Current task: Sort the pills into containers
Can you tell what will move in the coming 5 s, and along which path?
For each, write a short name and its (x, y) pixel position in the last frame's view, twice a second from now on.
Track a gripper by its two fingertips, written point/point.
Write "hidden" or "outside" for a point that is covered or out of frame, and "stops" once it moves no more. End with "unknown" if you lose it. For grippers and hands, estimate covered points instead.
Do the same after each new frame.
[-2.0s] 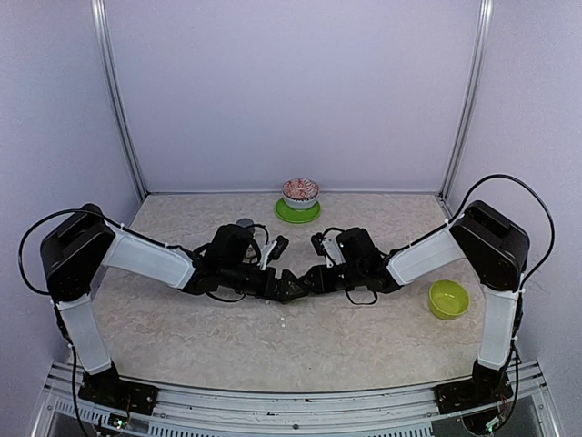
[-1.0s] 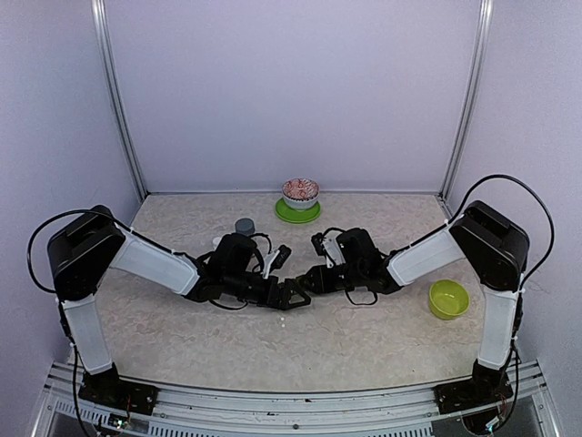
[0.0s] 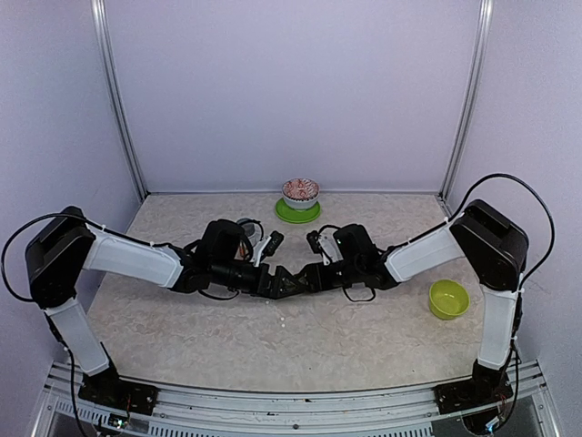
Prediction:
robot's left gripper: (284, 289)/(303, 290) (275, 272)/(294, 273) (263, 278)/(283, 277) (251, 276)/(272, 273) (247, 271)/(267, 267) (247, 270)/(267, 266) (248, 270)/(267, 266) (249, 270)/(267, 266) (251, 279)/(269, 271) (261, 281)/(275, 268) (267, 278)/(278, 262)
robot's right gripper: (294, 282)/(307, 280) (298, 288)/(314, 268) (302, 304)/(304, 272) (291, 302)/(288, 272) (290, 301)/(286, 275) (293, 298)/(290, 277) (295, 293)/(293, 278) (293, 294)/(292, 281) (300, 291)/(301, 277) (298, 283)/(299, 268) (294, 285)/(295, 270)

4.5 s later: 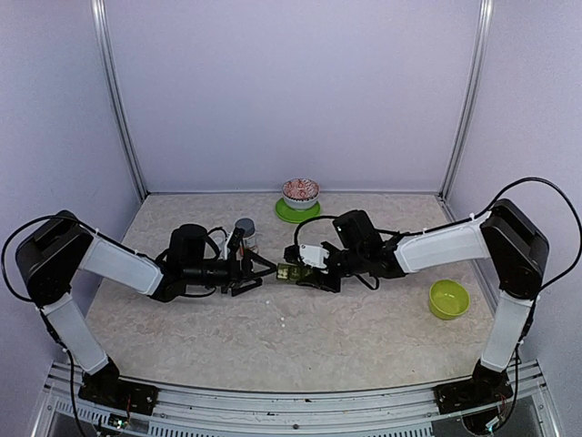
robot's left gripper: (261, 281)/(275, 268) (267, 278)/(278, 262) (272, 278)/(282, 261) (276, 275)/(282, 264) (280, 276)/(284, 267) (278, 277)/(282, 269) (277, 275)/(279, 270) (276, 277)/(281, 258) (259, 271)/(268, 254) (239, 263)/(253, 251) (231, 263)/(247, 251)
robot's right gripper: (298, 283)/(299, 268) (294, 285)/(295, 270) (291, 286)/(292, 270) (291, 284)/(292, 268) (289, 279)/(291, 263) (289, 279)/(291, 263) (288, 277)/(291, 261) (290, 277)/(293, 261) (300, 271)/(304, 257) (300, 276)/(303, 263) (300, 280)/(303, 262)

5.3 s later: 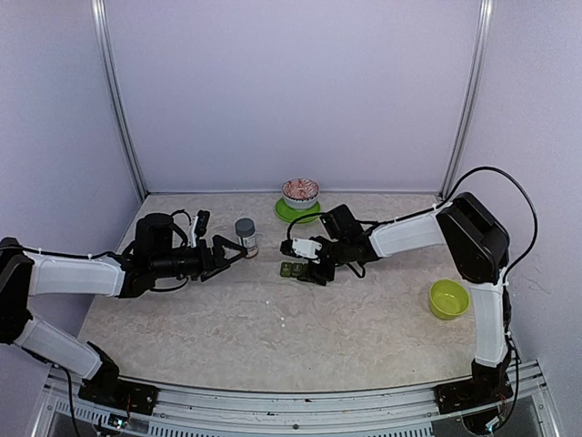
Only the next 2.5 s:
robot's left gripper: (229, 262)/(246, 251) (210, 242)/(231, 234) (185, 233)/(214, 228) (163, 221)/(194, 215) (144, 201)/(178, 198) (137, 198)/(171, 194)
robot's right gripper: (301, 279)/(305, 256) (308, 281)/(317, 250) (321, 248)/(343, 224) (391, 207)/(421, 202) (432, 192)/(467, 193) (448, 188)/(483, 192)

